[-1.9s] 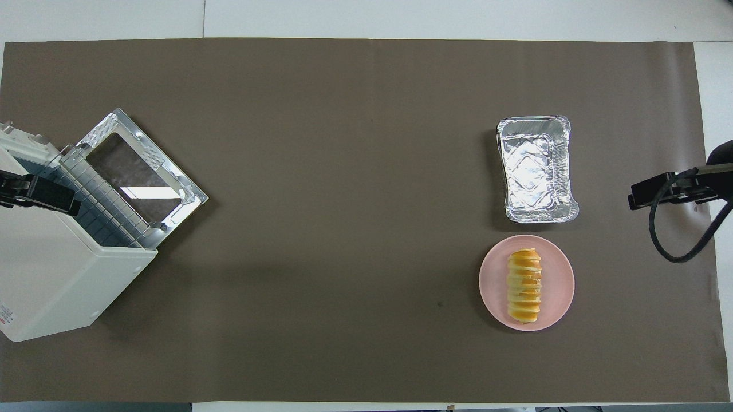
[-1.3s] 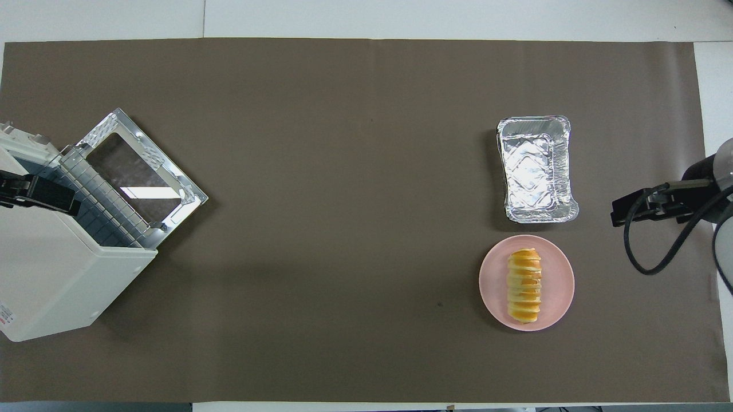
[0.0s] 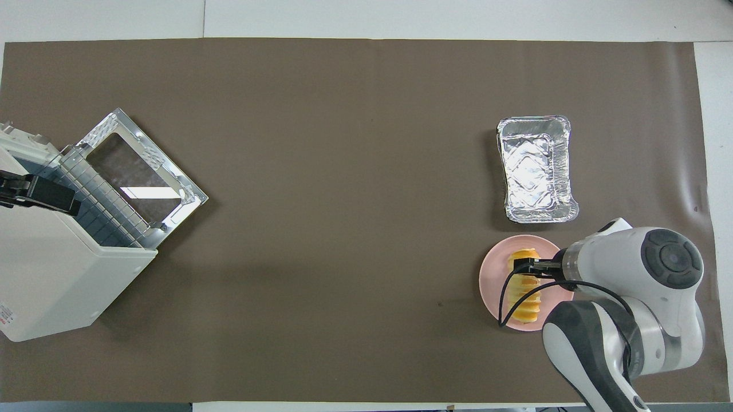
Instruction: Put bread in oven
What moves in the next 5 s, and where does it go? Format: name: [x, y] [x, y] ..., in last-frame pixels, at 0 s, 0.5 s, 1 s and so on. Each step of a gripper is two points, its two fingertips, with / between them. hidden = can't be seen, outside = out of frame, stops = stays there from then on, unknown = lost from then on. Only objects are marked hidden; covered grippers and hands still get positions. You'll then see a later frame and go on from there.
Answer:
ridged yellow bread: [525, 285] [525, 285] [525, 285] [530, 272] [545, 232] [538, 179] [526, 174] [522, 181] stops
robot's right gripper: [562, 275]/[519, 270] [553, 280]/[512, 274] [541, 281]/[511, 277] [530, 272]/[523, 271] [550, 222]/[545, 222] [540, 165]/[536, 165] [528, 166]/[524, 166] [534, 174]/[514, 175] [580, 163]/[539, 165] [579, 181]/[545, 182] [561, 181]/[559, 181]

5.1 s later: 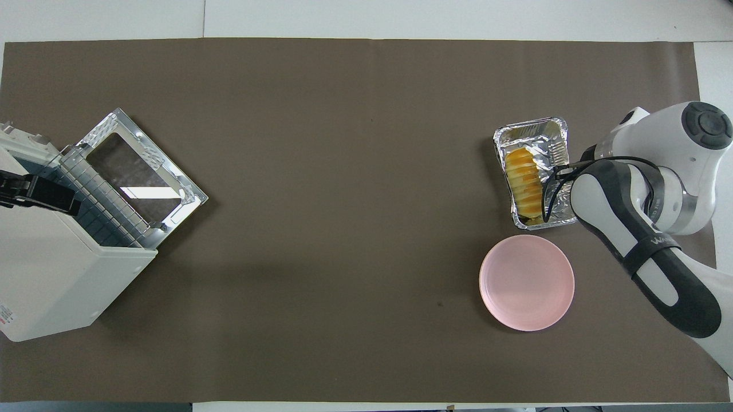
ridged yellow bread: [525, 183] [479, 166] [406, 158] [353, 158] [354, 158] [356, 159] [356, 159] [356, 159] hidden [356, 159] [356, 159]
aluminium foil tray: [538, 173] [494, 155] [418, 149] [364, 152] stops
robot's left gripper: [72, 207]/[11, 201] [72, 207]/[11, 201] [72, 207]/[11, 201] [72, 207]/[11, 201] [72, 207]/[11, 201] [72, 208]/[11, 201] [125, 190]/[64, 184] [294, 154]/[243, 155] [381, 150]/[338, 156] [408, 159]/[369, 167] [408, 163]/[381, 168]
robot's right gripper: [560, 178]/[559, 178] [516, 160]/[515, 160] [444, 160]/[443, 160] [386, 166]/[385, 165] [398, 165]/[387, 162] [459, 135]/[423, 122] [617, 137]/[568, 130] [683, 180]/[625, 178] [696, 190]/[635, 190] stops

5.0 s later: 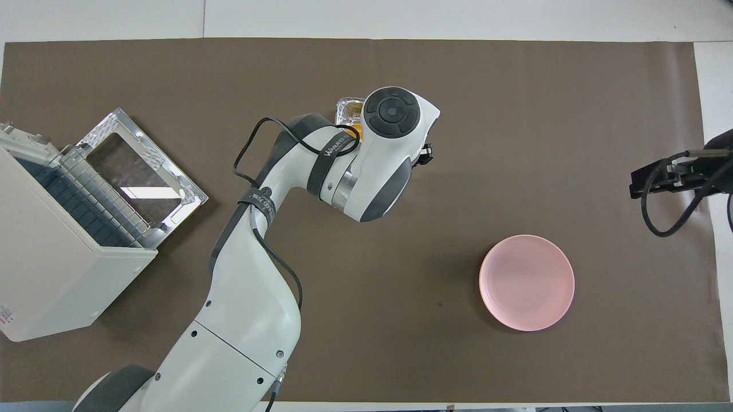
ridged yellow bread: [356, 159] [356, 159] [354, 160] [339, 162] [272, 161] [176, 155] [119, 157] [84, 172] [78, 188] [87, 197] [87, 201]
aluminium foil tray: [368, 153] [368, 153] [366, 153] [349, 154] [278, 151] [180, 146] [119, 149] [82, 164] [76, 178] [84, 187] [84, 191]
robot's left gripper: [408, 163]/[381, 168] [414, 167]/[389, 172] [409, 165]/[391, 169] [385, 168]/[384, 168] [311, 144]/[310, 144] [196, 129]/[195, 129] [155, 132]/[154, 132] [122, 143]/[122, 144] [104, 167]/[103, 168] [135, 174]/[135, 175] [117, 177]/[116, 178]

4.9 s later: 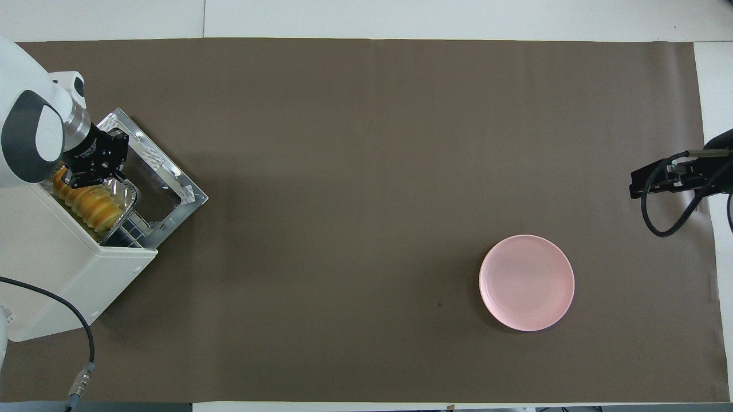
ridged yellow bread: [88, 200] [76, 206] stops
aluminium foil tray: [85, 190] [74, 195] [72, 199] [71, 202] [69, 204] [66, 203] [68, 196] stops
robot's left gripper: [119, 177]/[118, 177] [105, 185]/[105, 186] [104, 192]/[103, 193] [108, 199]/[108, 199] [118, 198]/[99, 212] [125, 172]/[85, 201] [125, 165]/[81, 190] [132, 128]/[87, 154] [110, 156]/[51, 172] [71, 201]/[6, 206] [79, 201]/[14, 200]

